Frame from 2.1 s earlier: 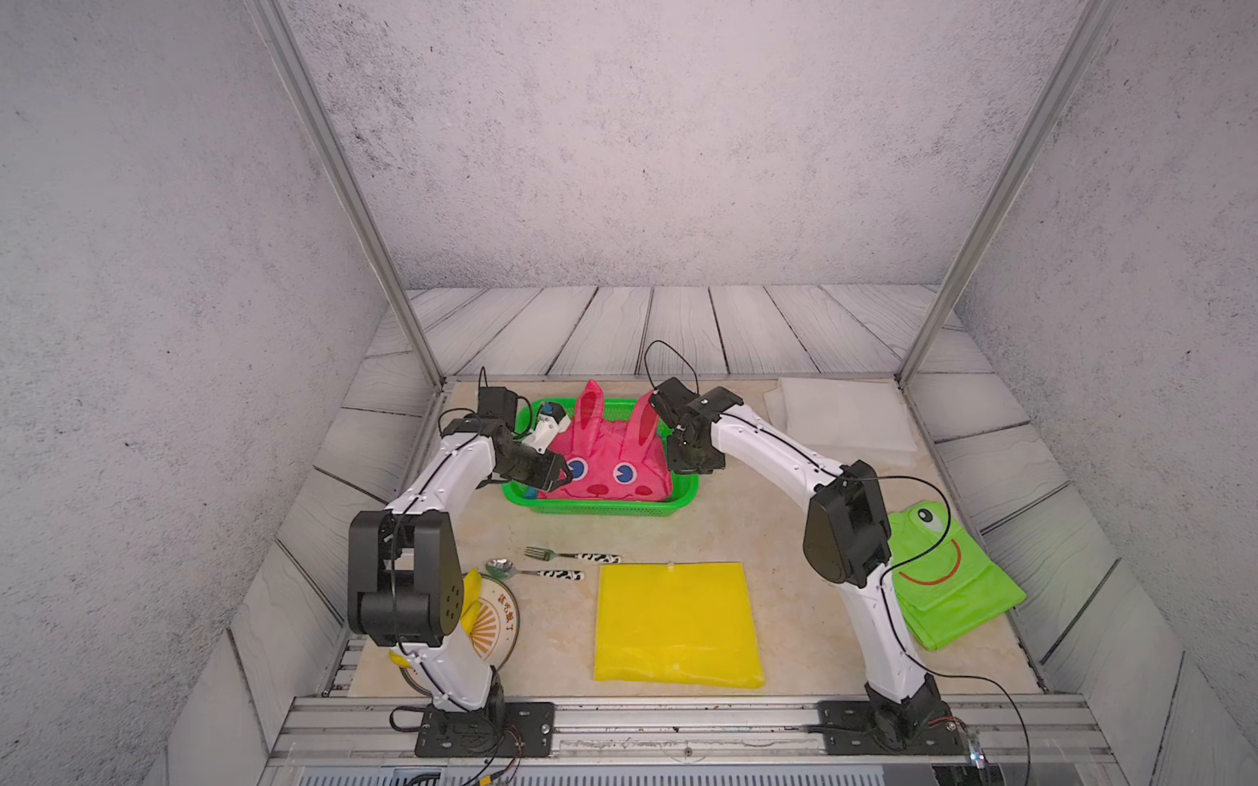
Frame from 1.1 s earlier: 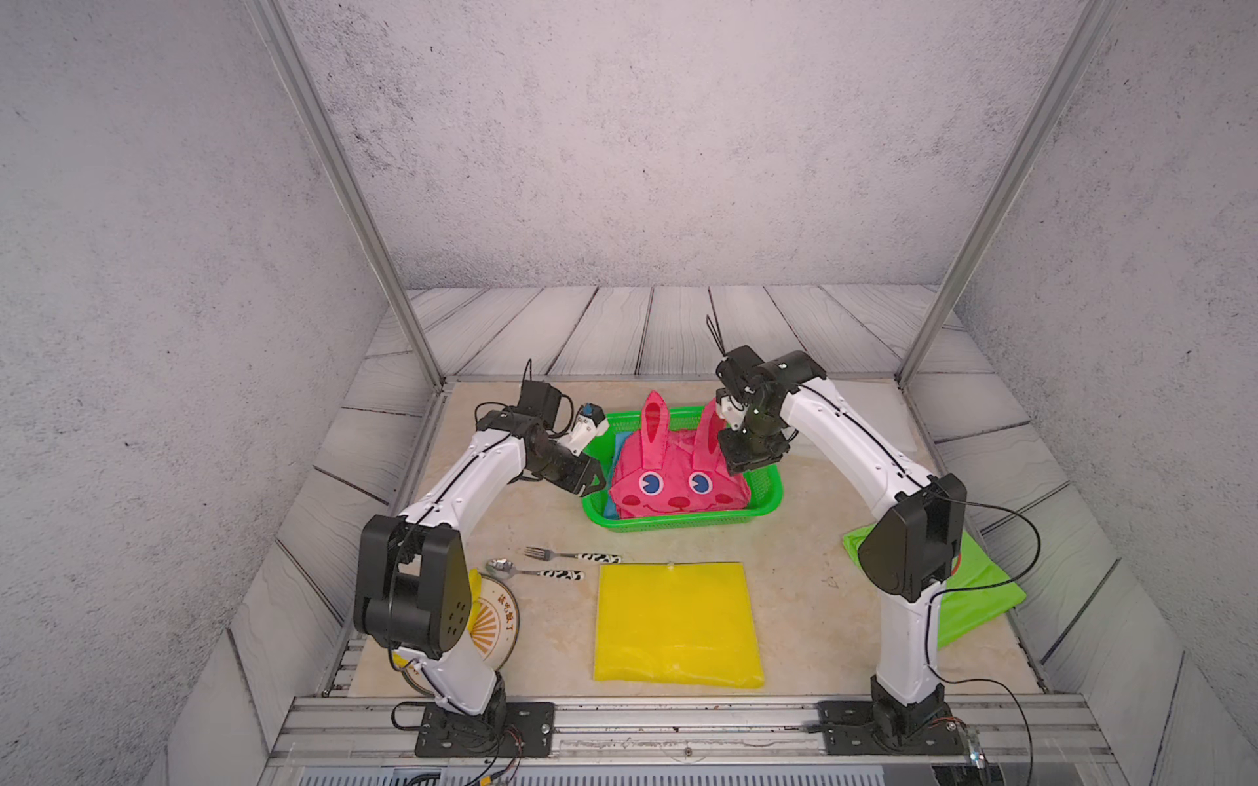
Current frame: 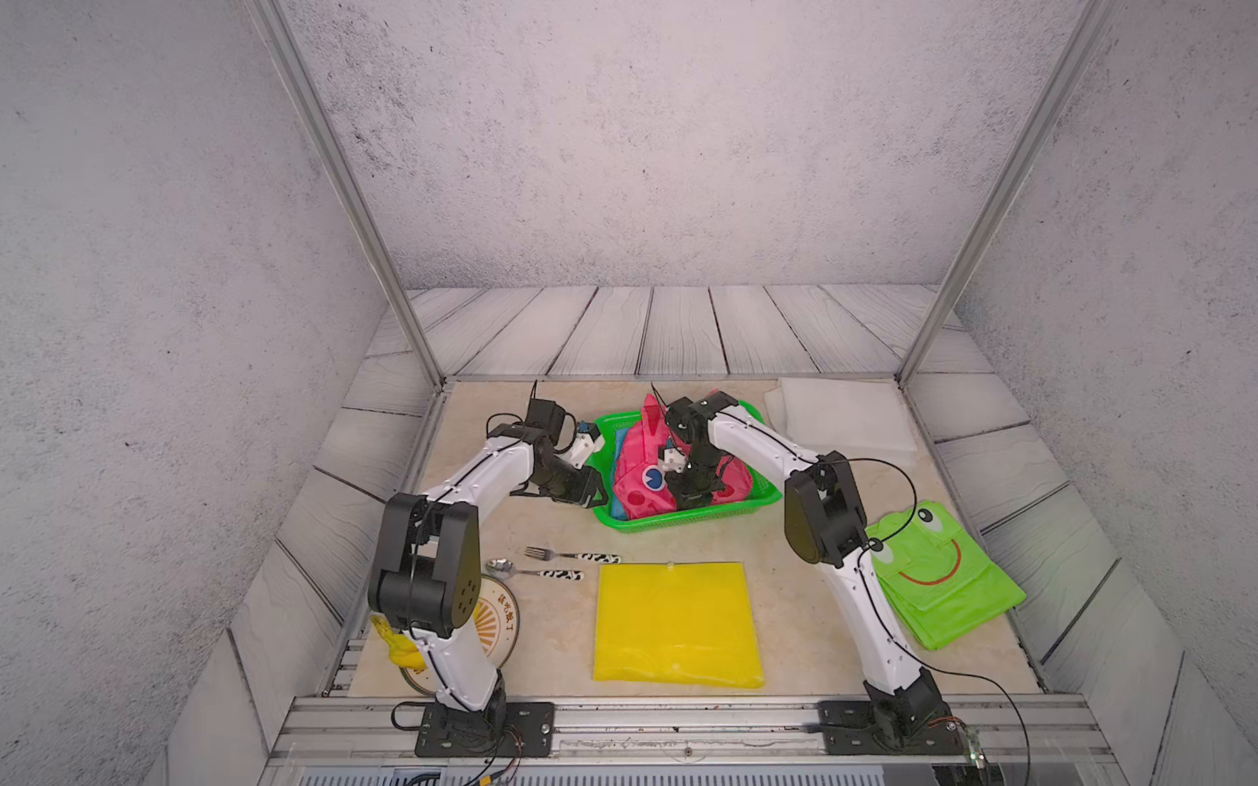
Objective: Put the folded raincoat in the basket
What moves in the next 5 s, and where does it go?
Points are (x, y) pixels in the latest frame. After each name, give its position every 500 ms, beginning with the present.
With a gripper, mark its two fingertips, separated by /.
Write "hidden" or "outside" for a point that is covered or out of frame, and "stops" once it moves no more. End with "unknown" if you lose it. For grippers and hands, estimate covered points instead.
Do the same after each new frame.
yellow folded raincoat: (678, 623) (678, 623) (678, 623) (678, 623) (676, 624) (684, 613) (697, 601) (705, 601) (709, 605) (715, 586) (705, 546)
robot's left gripper: (590, 498)/(606, 501) (583, 489)/(600, 494) (571, 507)/(590, 523) (588, 552)/(600, 586) (599, 564)/(602, 603) (628, 555)/(629, 593) (656, 524)/(657, 562) (674, 523)/(669, 573) (693, 557)/(685, 585) (685, 558)/(679, 592) (649, 537)/(649, 538)
robot's right gripper: (676, 516)/(678, 516) (686, 479)/(697, 475) (733, 529)/(761, 524) (729, 592)/(758, 602) (724, 589)/(743, 596) (728, 591)/(729, 592) (737, 548)/(737, 548) (745, 559)/(745, 558) (756, 562)/(757, 561) (763, 537)/(763, 537) (763, 511)/(764, 510)

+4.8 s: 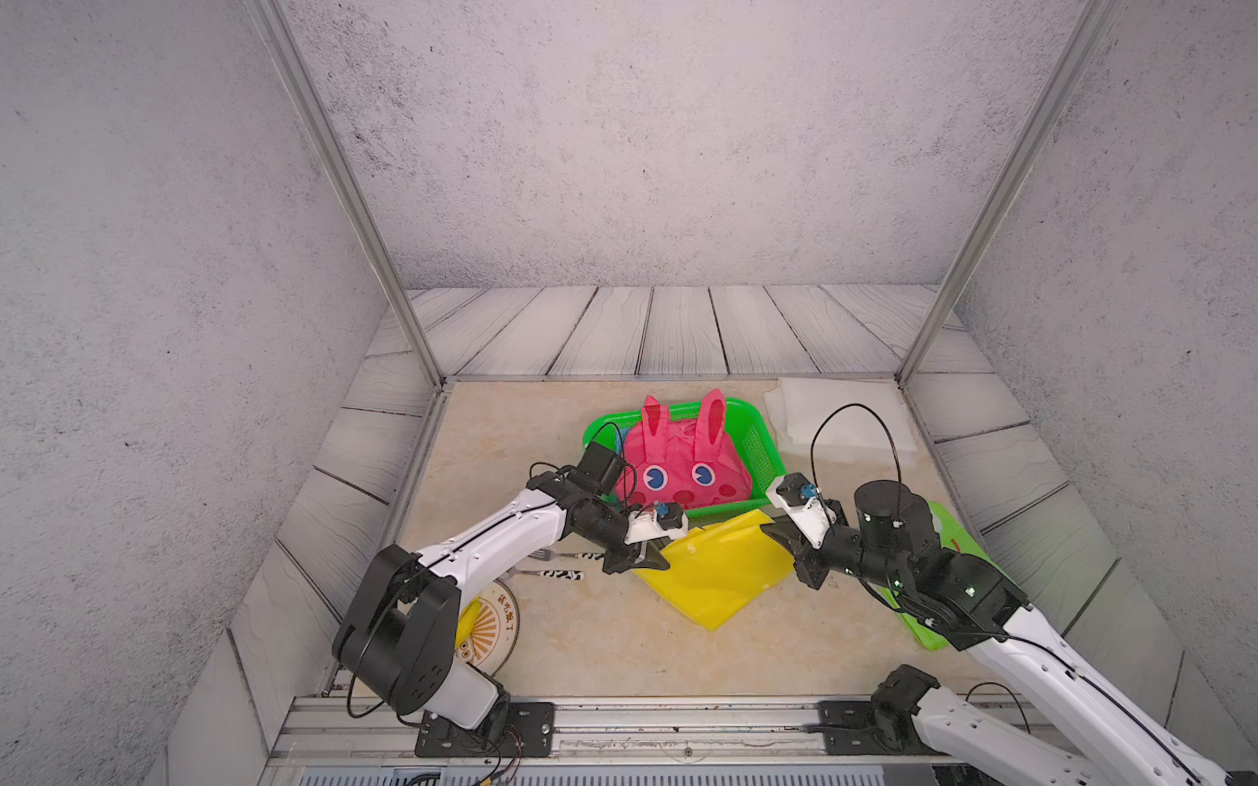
yellow folded raincoat: (715, 564) (690, 519) (686, 483) (687, 476) (690, 470) (698, 470) stops
robot's left gripper: (668, 558)/(667, 567) (632, 492)/(632, 493) (637, 450)/(637, 451) (638, 445)/(638, 446) (639, 448)/(640, 449) (634, 444)/(638, 461) (621, 410)/(635, 445) (569, 424)/(607, 456) (546, 462)/(588, 492) (556, 511)/(592, 545) (550, 513)/(586, 548)
robot's right gripper: (763, 525)/(763, 524) (752, 488)/(752, 487) (743, 451)/(744, 451) (733, 440)/(734, 439) (730, 439)/(731, 439) (732, 451)/(746, 442) (737, 428)/(779, 418) (709, 482)/(754, 477) (708, 487)/(754, 481) (716, 480)/(763, 484) (847, 504)/(899, 525)

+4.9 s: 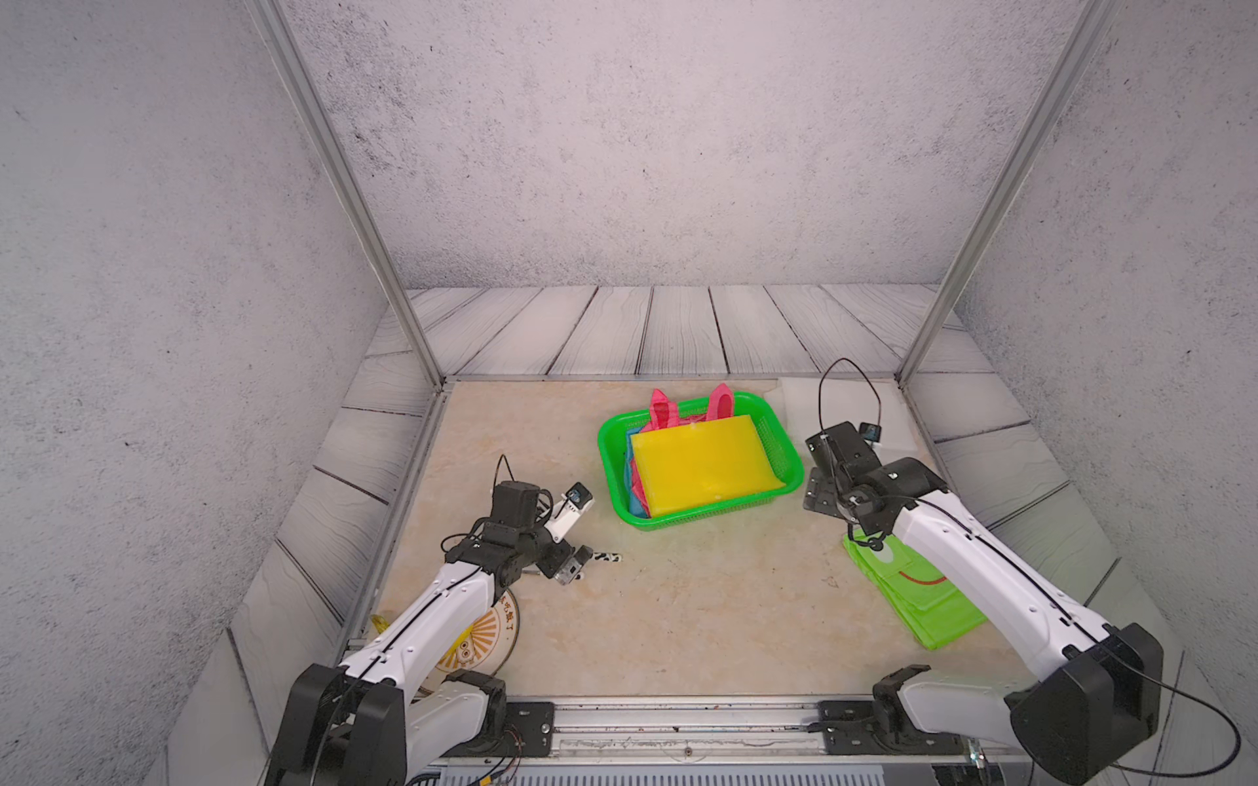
green frog raincoat: (934, 572) (934, 572) (934, 572) (935, 573) (930, 576) (913, 581) (847, 590) (796, 595) stops
robot's left gripper: (554, 516)/(589, 552) (548, 514)/(584, 548) (546, 515)/(583, 549) (546, 518)/(582, 551) (545, 518)/(582, 550) (552, 510)/(588, 544) (570, 515)/(601, 552) (585, 530)/(612, 568) (650, 562)/(666, 609) (708, 564)/(721, 616) (750, 553)/(756, 608)
robot's right gripper: (822, 489)/(876, 506) (852, 519)/(898, 538) (842, 516)/(873, 535) (851, 533)/(877, 551) (859, 545)/(863, 548) (849, 545)/(849, 545) (773, 556)/(774, 556) (720, 542)/(741, 566) (812, 567)/(850, 601) (837, 593)/(872, 632) (825, 548)/(871, 579)

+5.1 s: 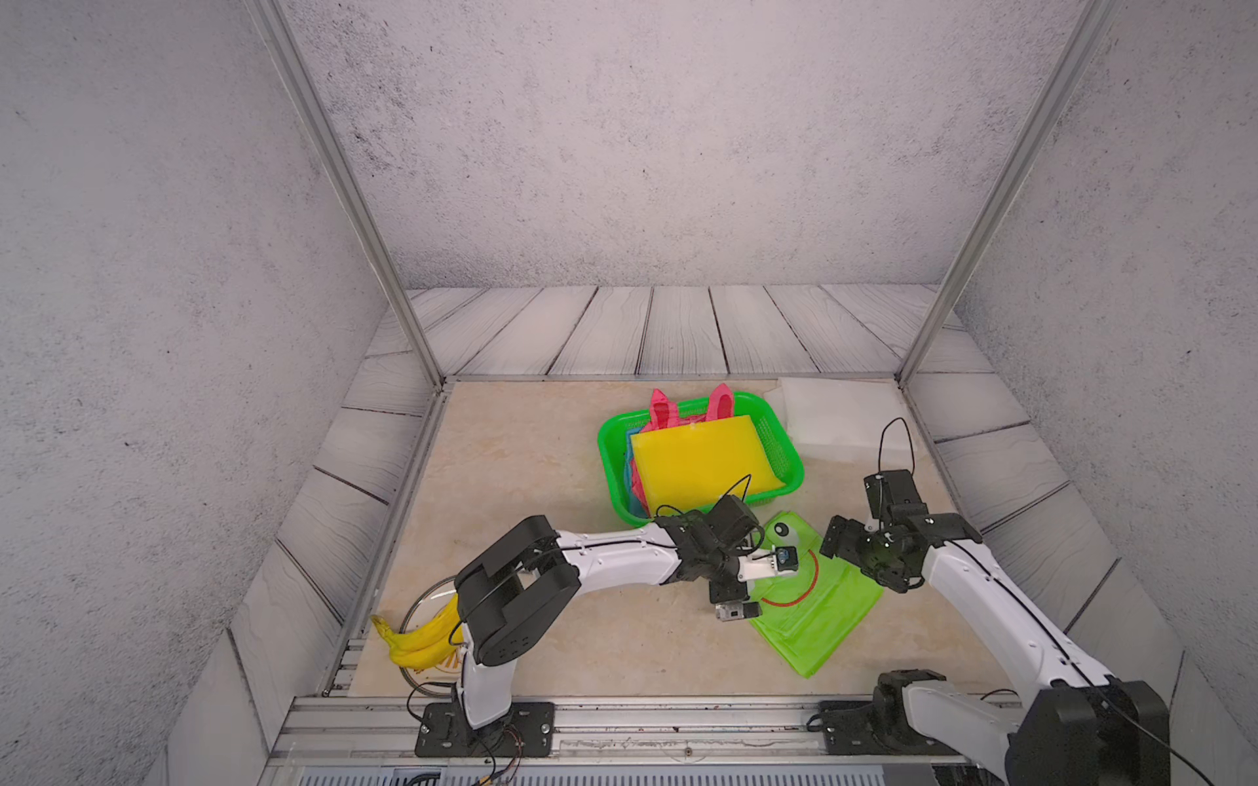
green frog raincoat: (794, 593) (796, 593) (756, 596) (743, 599) (742, 599) (739, 597) (735, 597) (725, 591) (720, 582) (725, 576) (727, 570)
robot's left gripper: (754, 558)/(760, 612) (736, 577)/(735, 633) (707, 547)/(711, 601) (697, 570)/(686, 625) (688, 563)/(675, 616) (675, 542)/(670, 594) (686, 566)/(675, 622) (678, 564)/(671, 616) (719, 572)/(709, 629) (731, 576)/(730, 635) (757, 569)/(765, 629)
robot's right gripper: (825, 544)/(873, 570) (830, 548)/(873, 576) (796, 553)/(823, 578) (786, 571)/(816, 598) (783, 568)/(809, 593) (770, 594)/(793, 617) (771, 585)/(793, 604) (769, 601)/(769, 601) (766, 579)/(766, 579) (770, 569)/(771, 569) (773, 565)/(773, 566)

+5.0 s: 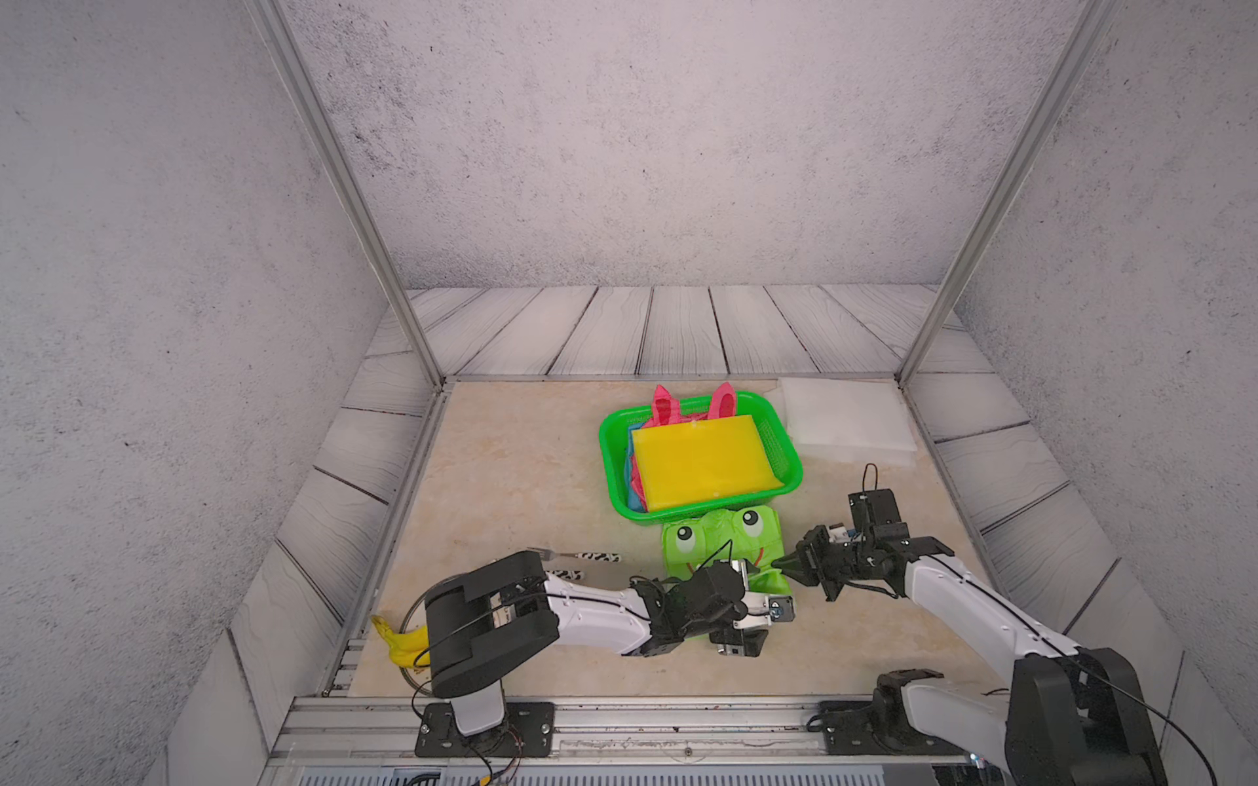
green frog raincoat: (727, 570) (729, 562) (724, 547) (720, 546) (729, 558) (744, 567) (763, 543) (747, 486) (703, 434) (687, 434) (689, 438)
robot's left gripper: (756, 570)/(765, 628) (743, 563)/(752, 600) (736, 562)/(737, 565) (731, 564)/(732, 568) (742, 572)/(743, 577) (723, 546)/(724, 588) (654, 516)/(664, 560) (626, 483)/(643, 520) (607, 449)/(629, 480) (578, 438)/(613, 463) (577, 444)/(611, 467)
robot's right gripper: (773, 565)/(773, 565) (774, 564)/(774, 564) (768, 555)/(777, 576) (762, 537)/(776, 580) (763, 552)/(764, 557) (773, 544)/(774, 545) (786, 514)/(787, 514) (772, 469)/(772, 468) (729, 411)/(729, 411) (701, 409)/(702, 409) (712, 418)/(714, 419)

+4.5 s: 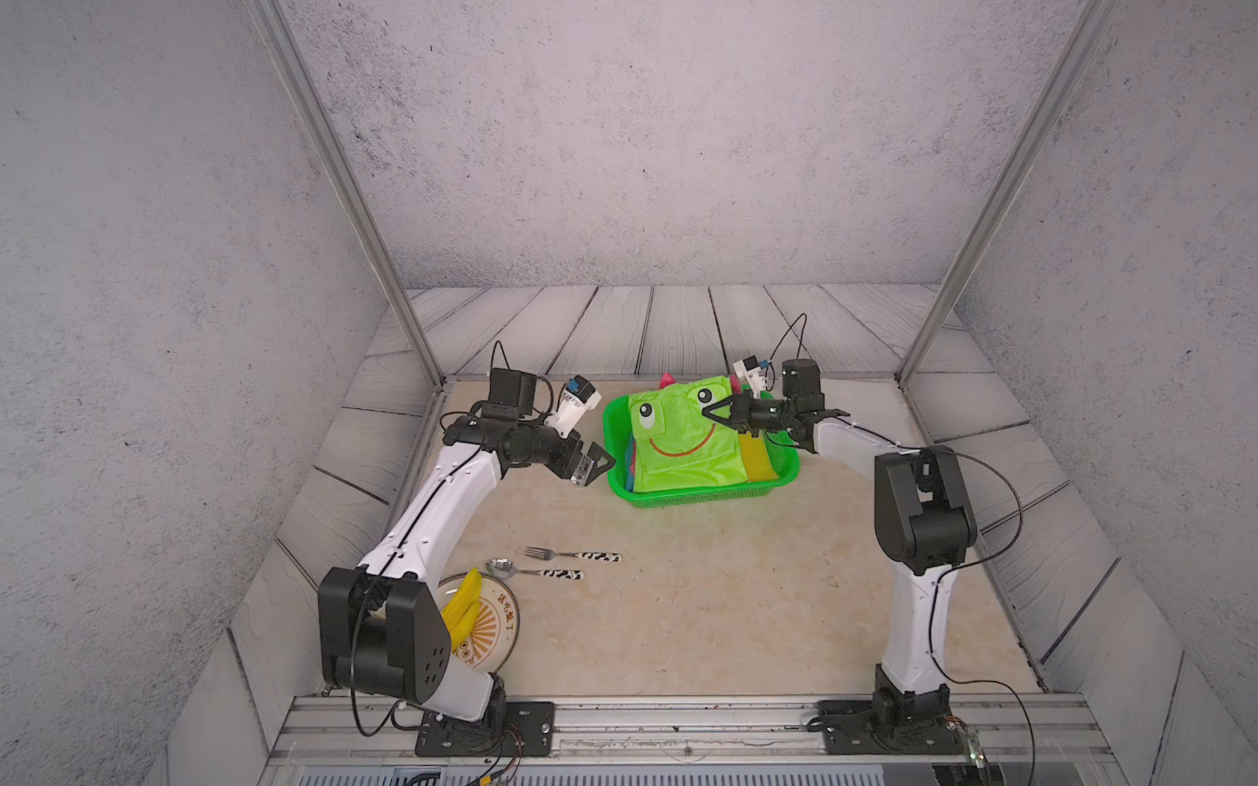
green plastic basket: (700, 444) (700, 444) (700, 444) (700, 444) (690, 445) (674, 446) stops
yellow folded raincoat: (704, 450) (704, 450) (704, 450) (704, 450) (694, 451) (678, 452) stops
white folded raincoat: (843, 421) (843, 421) (843, 421) (843, 421) (843, 421) (843, 421) (843, 421) (842, 425) (839, 438) (835, 450) (834, 489)
blue folded raincoat: (690, 452) (690, 452) (690, 452) (690, 452) (680, 452) (664, 452) stops
robot's left gripper: (578, 438)/(612, 463) (577, 444)/(611, 467) (571, 449)/(608, 469) (574, 469)/(611, 480) (568, 468)/(607, 478) (549, 455)/(590, 474) (529, 506)/(567, 543) (523, 516)/(561, 552) (528, 516)/(564, 550) stops
robot's right gripper: (702, 411)/(702, 411) (712, 418)/(714, 420) (724, 426)/(738, 430) (761, 430)/(786, 432) (760, 453)/(776, 455) (753, 449)/(778, 452) (800, 456)/(835, 462) (798, 420)/(827, 426) (798, 428)/(820, 433) (798, 477)/(817, 484) (807, 530)/(826, 542)

